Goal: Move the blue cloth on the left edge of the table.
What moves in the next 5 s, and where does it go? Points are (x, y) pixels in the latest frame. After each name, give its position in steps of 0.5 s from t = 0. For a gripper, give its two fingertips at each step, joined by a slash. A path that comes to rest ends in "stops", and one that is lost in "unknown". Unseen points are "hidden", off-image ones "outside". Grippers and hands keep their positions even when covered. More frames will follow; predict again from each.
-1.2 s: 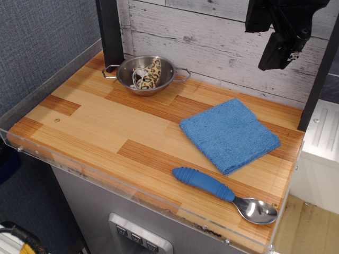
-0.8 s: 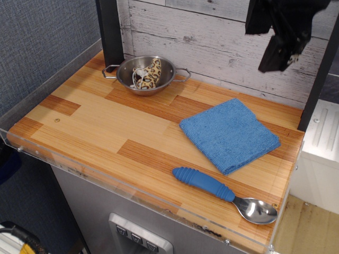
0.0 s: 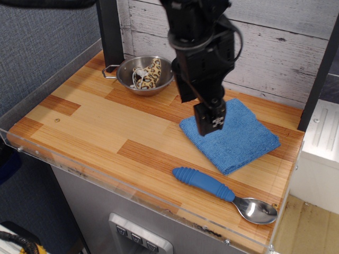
blue cloth: (229, 135) (229, 135) (229, 135) (230, 135) (230, 135) (221, 135) (207, 135) (193, 135) (166, 137) (121, 139) (83, 138)
black robot gripper: (188, 101)/(208, 133) (207, 97)/(223, 128) (219, 111)/(235, 140) (226, 125)/(242, 153) (228, 132)/(243, 159) (218, 133)/(235, 159) (204, 134)/(221, 158) (189, 134)/(207, 158) (162, 136)/(181, 158) (117, 138)/(138, 159) (78, 139)/(100, 158)

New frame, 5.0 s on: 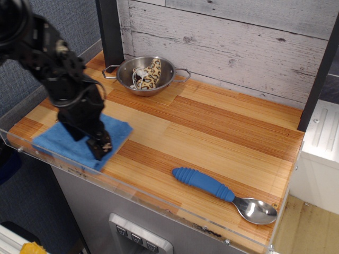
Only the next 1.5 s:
blue cloth: (83, 138) (68, 134) (61, 133) (58, 133)
black robot gripper: (78, 139)/(100, 158) (63, 137)/(85, 154) (56, 138)/(78, 154) (52, 126)/(76, 144)

